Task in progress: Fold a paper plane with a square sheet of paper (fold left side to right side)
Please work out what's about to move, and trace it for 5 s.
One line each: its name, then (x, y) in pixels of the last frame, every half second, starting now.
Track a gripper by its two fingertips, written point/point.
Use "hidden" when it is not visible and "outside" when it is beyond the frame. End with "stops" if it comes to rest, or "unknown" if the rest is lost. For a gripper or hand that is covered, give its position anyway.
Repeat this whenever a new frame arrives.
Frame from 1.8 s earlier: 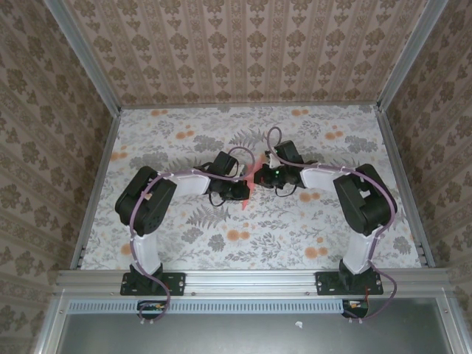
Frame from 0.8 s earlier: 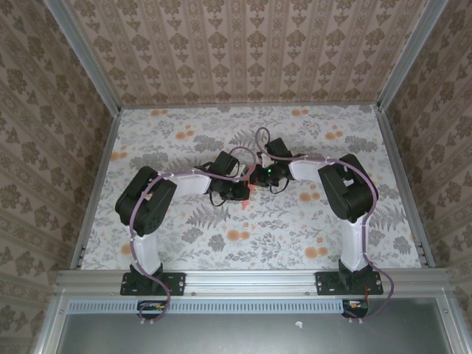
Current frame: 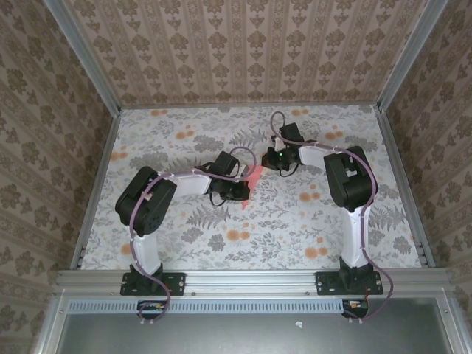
robot's left gripper: (247, 198)/(247, 198) (247, 198)/(247, 198) (247, 198)/(247, 198) (244, 198)/(246, 198) (249, 199)/(251, 199) (247, 205)/(248, 206) (246, 207)/(248, 207) (245, 209)/(246, 209) (243, 214)/(244, 214) (230, 195)/(235, 194) (210, 178)/(217, 176)
robot's right gripper: (262, 165)/(262, 165) (268, 158)/(268, 158) (253, 176)/(253, 176) (253, 181)/(253, 181) (253, 181)/(253, 181) (253, 181)/(253, 181) (253, 181)/(253, 181) (252, 182)/(252, 182) (252, 182)/(252, 182) (251, 170)/(257, 172) (251, 182)/(265, 185)

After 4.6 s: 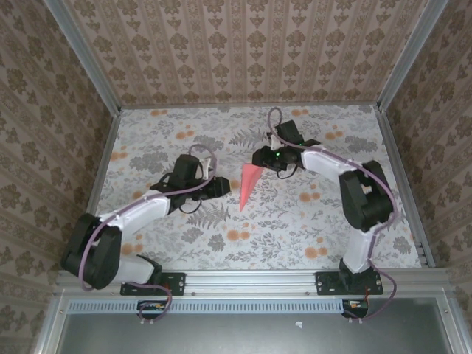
pink folded paper: (249, 182) (249, 182) (250, 181) (253, 183) (257, 185) (259, 186) (260, 186) (263, 183) (267, 179) (271, 175) (268, 165)
robot's left gripper: (225, 189)/(230, 188) (209, 178)/(217, 176) (208, 179)/(216, 177) (207, 179)/(216, 177) (196, 177)/(209, 173) (186, 182)/(201, 177) (185, 182)/(200, 177) (186, 183)/(201, 178) (186, 184)/(203, 178) stops
robot's right gripper: (253, 163)/(261, 166) (248, 186)/(262, 189) (258, 187)/(259, 187) (278, 192)/(286, 193) (254, 196)/(270, 192) (249, 198)/(264, 190) (256, 196)/(265, 190) (265, 192)/(265, 192) (278, 176)/(278, 176) (275, 182)/(280, 182) (275, 184)/(279, 183)

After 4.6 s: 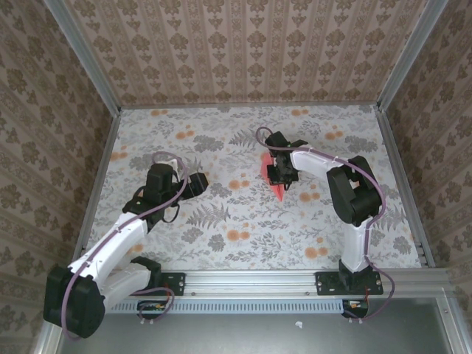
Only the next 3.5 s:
pink folded paper: (272, 174) (267, 163) (262, 151) (260, 154) stops
robot's left gripper: (186, 185)/(204, 179) (187, 183)/(206, 178) (191, 165)/(213, 166) (192, 165)/(214, 167) (192, 163)/(214, 166) (181, 160)/(203, 159) (133, 177)/(157, 168) (130, 180)/(156, 176)
robot's right gripper: (275, 183)/(280, 182) (276, 183)/(277, 183) (265, 160)/(265, 160) (262, 164)/(264, 164) (259, 165)/(267, 165) (273, 163)/(298, 161) (321, 173)/(347, 177) (318, 169)/(343, 170)

